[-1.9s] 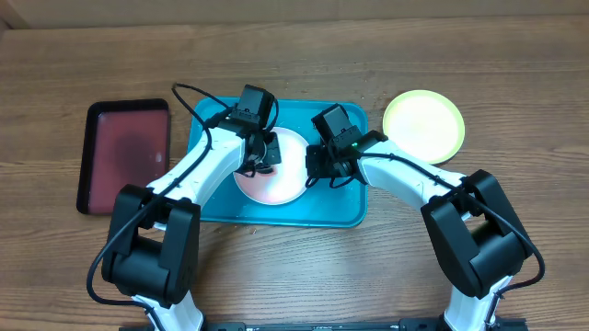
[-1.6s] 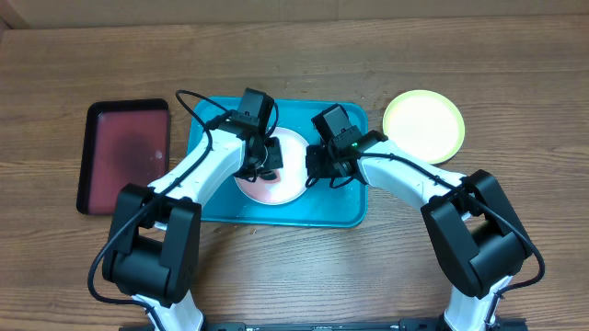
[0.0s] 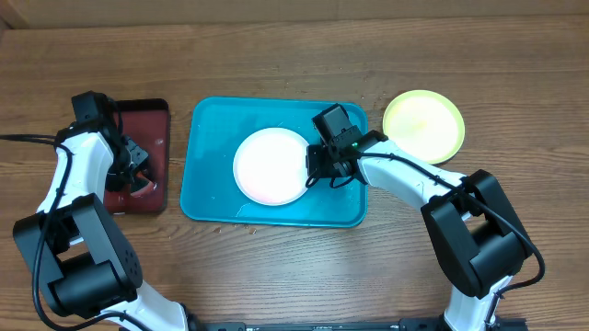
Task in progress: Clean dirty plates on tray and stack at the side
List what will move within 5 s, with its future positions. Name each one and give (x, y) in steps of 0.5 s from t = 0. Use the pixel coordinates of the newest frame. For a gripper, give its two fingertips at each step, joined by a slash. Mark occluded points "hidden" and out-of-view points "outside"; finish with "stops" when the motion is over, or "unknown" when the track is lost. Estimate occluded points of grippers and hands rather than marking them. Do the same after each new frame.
pale pink plate: (272, 166) (285, 159) (288, 96) (283, 108) (346, 101) (435, 97) (424, 127) stops
robot's left gripper: (123, 180)/(137, 168) (97, 166)/(130, 133) stops
robot's right gripper: (315, 165)/(317, 165) (327, 146)/(327, 146) (324, 100)/(324, 100) (294, 100)/(294, 100) (384, 94)/(384, 94) (477, 112)/(477, 112) (453, 131)/(477, 145) (459, 145)/(504, 168) (448, 194)/(493, 219) (451, 190)/(498, 215) (451, 190)/(498, 215)

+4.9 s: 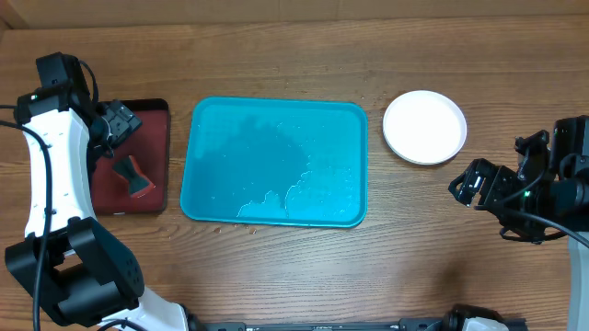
robot's left gripper: (97, 164)/(131, 130) (97, 164)/(131, 130) (97, 164)/(131, 130) (97, 163)/(131, 130) (97, 163)/(131, 130) (97, 164)/(131, 130) (97, 164)/(131, 130) (97, 164)/(131, 130) (97, 164)/(131, 130) (92, 170)/(131, 137) (128, 186)/(181, 173)
robot's right gripper: (451, 190)/(498, 215) (452, 188)/(499, 212) (455, 171)/(502, 193) (443, 202)/(493, 198) (425, 192)/(470, 181) (435, 180)/(476, 177) (434, 183)/(474, 187) stops

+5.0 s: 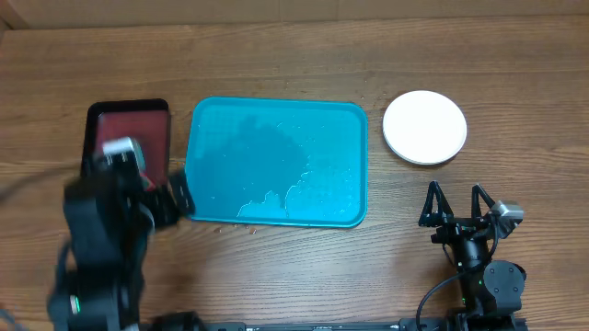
robot's left gripper: (128, 186)/(181, 173) (136, 213)/(191, 207) (144, 193)/(197, 192) (143, 184)/(196, 183) (151, 198)/(199, 192) (156, 196)/(204, 192) (159, 194)/(209, 194) stops

